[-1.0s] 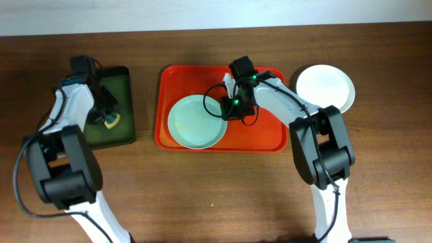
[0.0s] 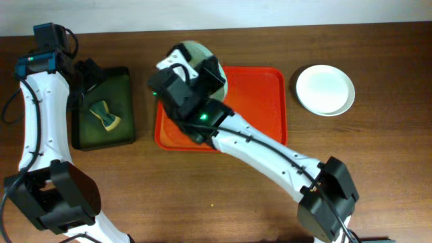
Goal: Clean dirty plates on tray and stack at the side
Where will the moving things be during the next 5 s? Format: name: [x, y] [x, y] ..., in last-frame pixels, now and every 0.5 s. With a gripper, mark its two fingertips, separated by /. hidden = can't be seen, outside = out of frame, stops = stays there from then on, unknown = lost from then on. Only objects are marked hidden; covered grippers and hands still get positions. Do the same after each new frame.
pale green plate: [200, 72] [223, 68] [266, 72] [311, 77] [325, 89] stops
robot's right gripper: [213, 57]/[214, 57] [223, 64]/[223, 64] [287, 58]/[287, 57] [354, 89]/[356, 90] [347, 87]/[374, 108] [296, 142]/[325, 154] [274, 150]/[304, 150] [280, 159]/[309, 151] [294, 152]/[324, 146] [302, 147]/[335, 144] [302, 148]/[336, 144]

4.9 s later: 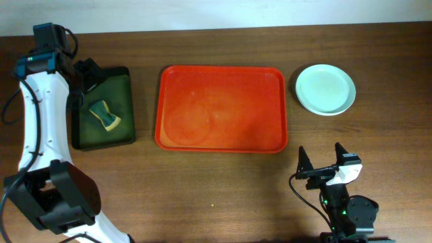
robot's left gripper: [72, 102]/[99, 80] [72, 102]/[99, 80] [72, 102]/[99, 80] [63, 98]/[98, 78] [86, 156]/[127, 149] [110, 154]/[147, 153] stops

